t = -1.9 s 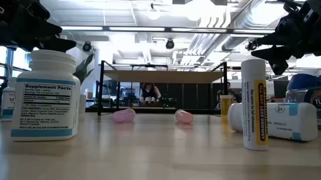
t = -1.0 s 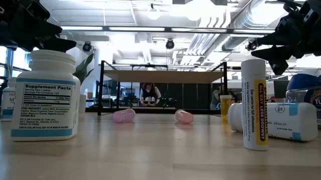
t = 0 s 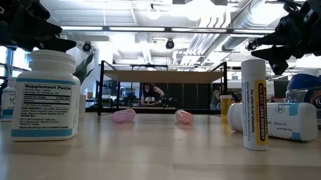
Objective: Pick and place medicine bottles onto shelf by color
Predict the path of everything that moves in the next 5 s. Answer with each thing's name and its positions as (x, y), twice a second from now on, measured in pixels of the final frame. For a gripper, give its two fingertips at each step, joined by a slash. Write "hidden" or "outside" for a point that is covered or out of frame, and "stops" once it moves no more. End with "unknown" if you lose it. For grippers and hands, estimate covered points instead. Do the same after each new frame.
robot's left gripper: (78, 45)/(67, 34) (79, 42)/(68, 29) (85, 49)/(80, 32) (86, 40)/(81, 22) (78, 20)/(70, 2) (65, 26)/(51, 8) (45, 61)/(32, 53) (40, 75)/(29, 72) (32, 83)/(25, 83) (31, 86)/(26, 87) (26, 86)/(22, 86)

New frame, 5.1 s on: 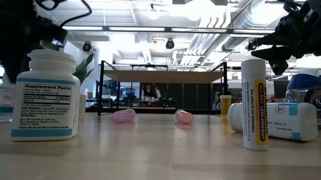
white bottle with blue label: (9, 93) (73, 49) (97, 42) (111, 45) (125, 48) (126, 60) (127, 62) (125, 62) stops
robot's left gripper: (26, 84)/(22, 83) (76, 42)/(78, 35) (109, 20)/(113, 15) (114, 22)/(117, 21) (123, 37)/(125, 37) (123, 53)/(124, 51) (124, 56)/(126, 55) (123, 56)/(124, 55) (122, 56)/(124, 55) (124, 55)/(125, 54) (127, 44)/(127, 43)

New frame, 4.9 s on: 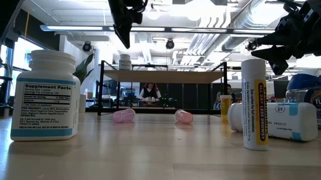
robot's left gripper: (126, 47)/(127, 46) (133, 31)/(134, 28) (142, 7)/outside outside outside outside outside outside outside (125, 6)/outside (133, 20)/(134, 5)
robot's right gripper: (256, 45)/(251, 55) (256, 45)/(251, 55) (256, 45)/(251, 55) (256, 45)/(251, 55) (256, 43)/(251, 53) (254, 24)/(249, 36) (257, 2)/(251, 14) (248, 16)/(246, 25) (239, 12)/(238, 21) (243, 12)/(243, 21) (236, 25)/(238, 32)

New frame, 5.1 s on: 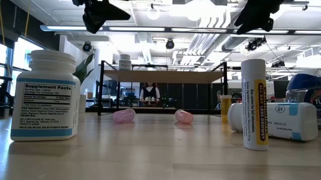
orange pill bottle with white cap: (226, 109) (226, 109) (226, 109) (226, 109) (226, 109) (225, 105) (223, 98) (218, 87) (211, 72) (204, 58) (203, 50)
robot's left gripper: (134, 20)/(135, 5) (139, 23)/(140, 11) (139, 24)/(140, 14) (140, 24)/(140, 14) (139, 25)/(140, 15) (139, 25)/(139, 16) (139, 25)/(139, 16) (141, 29)/(142, 20) (142, 36)/(145, 29) (141, 44)/(145, 39) (139, 48)/(144, 43)
robot's right gripper: (235, 28)/(236, 36) (230, 42)/(229, 48) (228, 69)/(227, 72) (222, 86)/(222, 88) (224, 99)/(225, 99) (227, 104)/(227, 104) (228, 101)/(229, 102) (204, 67)/(206, 69) (189, 45)/(191, 47) (194, 46)/(196, 47) (203, 48)/(205, 48)

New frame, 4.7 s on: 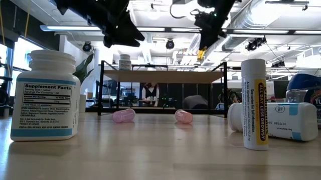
orange pill bottle with white cap: (202, 52) (205, 48) (206, 48) (205, 61) (207, 68) stops
robot's left gripper: (140, 46)/(144, 41) (138, 49)/(143, 44) (135, 53)/(140, 49) (135, 53)/(140, 49) (135, 53)/(140, 49) (135, 53)/(140, 49) (134, 55)/(139, 50) (126, 56)/(129, 49) (92, 58)/(91, 49) (46, 46)/(35, 31) outside
robot's right gripper: (200, 51)/(203, 51) (201, 41)/(204, 42) (204, 44)/(206, 46) (204, 60)/(206, 61) (206, 67)/(208, 68) (204, 67)/(207, 68) (202, 65)/(206, 66) (198, 55)/(202, 57) (200, 54)/(204, 56) (198, 48)/(203, 51) (194, 39)/(199, 43)

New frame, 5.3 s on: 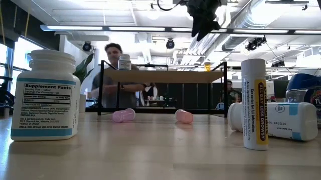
small plain white bottle: hidden hidden hidden hidden hidden hidden hidden hidden (11, 68) (39, 58) (86, 43)
robot's left gripper: outside outside outside outside outside outside outside outside (11, 92)/outside (86, 51)/(86, 52) (127, 34)/(131, 34)
robot's right gripper: (193, 38)/(197, 42) (192, 37)/(197, 41) (192, 37)/(197, 41) (192, 37)/(197, 41) (192, 37)/(197, 41) (192, 37)/(197, 41) (192, 37)/(197, 41) (191, 36)/(196, 40) (191, 29)/(196, 35) (186, 21)/(190, 29) (169, 3)/(171, 13)

